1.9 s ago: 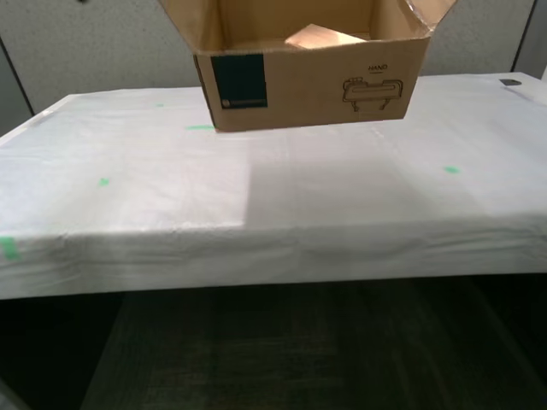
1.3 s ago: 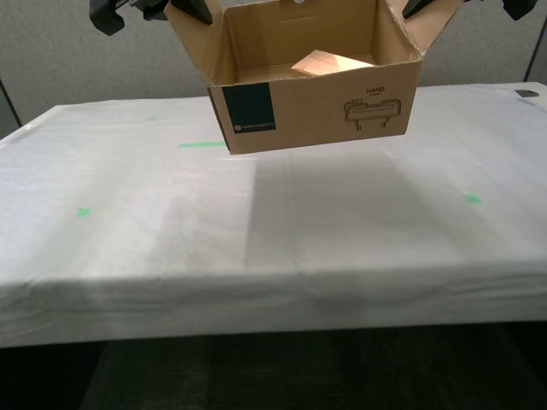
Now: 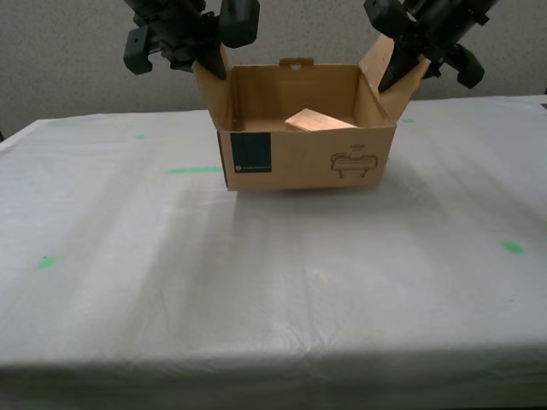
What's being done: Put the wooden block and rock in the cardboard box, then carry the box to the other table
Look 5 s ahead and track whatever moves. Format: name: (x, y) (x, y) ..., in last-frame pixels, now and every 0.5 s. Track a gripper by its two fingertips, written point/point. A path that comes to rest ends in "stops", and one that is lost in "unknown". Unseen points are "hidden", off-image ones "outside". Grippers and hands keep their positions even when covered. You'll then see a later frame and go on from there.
open cardboard box: (307, 125) (295, 106) (297, 117) (300, 127) (303, 138) (306, 144) stops
wooden block: (320, 127) (312, 109) (314, 120) (316, 130) (316, 143) (315, 151) stops
left gripper: (220, 79)/(225, 79) (202, 76)/(207, 76) (208, 83)/(214, 83) (214, 91)/(221, 90) (210, 96)/(226, 93) (196, 99)/(231, 91) (192, 99)/(236, 90) (191, 98)/(237, 92) (189, 74)/(235, 72) (193, 57)/(240, 55) outside
right gripper: (379, 91)/(385, 92) (366, 68)/(371, 69) (366, 76)/(371, 76) (366, 83)/(372, 84) (363, 85)/(380, 89) (353, 79)/(397, 91) (350, 79)/(406, 95) (358, 84)/(408, 99) (378, 49)/(425, 65) (393, 8)/(444, 27) outside

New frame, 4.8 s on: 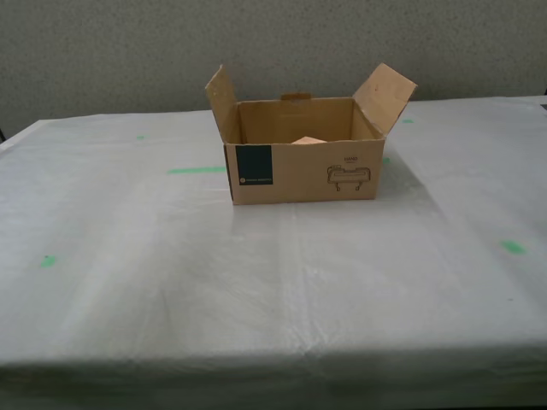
left gripper: outside (126, 7)/(180, 1) (134, 37)/(189, 26) (138, 49)/(192, 36) stops
right gripper: outside outside (459, 48)/(510, 65) (457, 34)/(509, 52) (458, 22)/(509, 41) stops

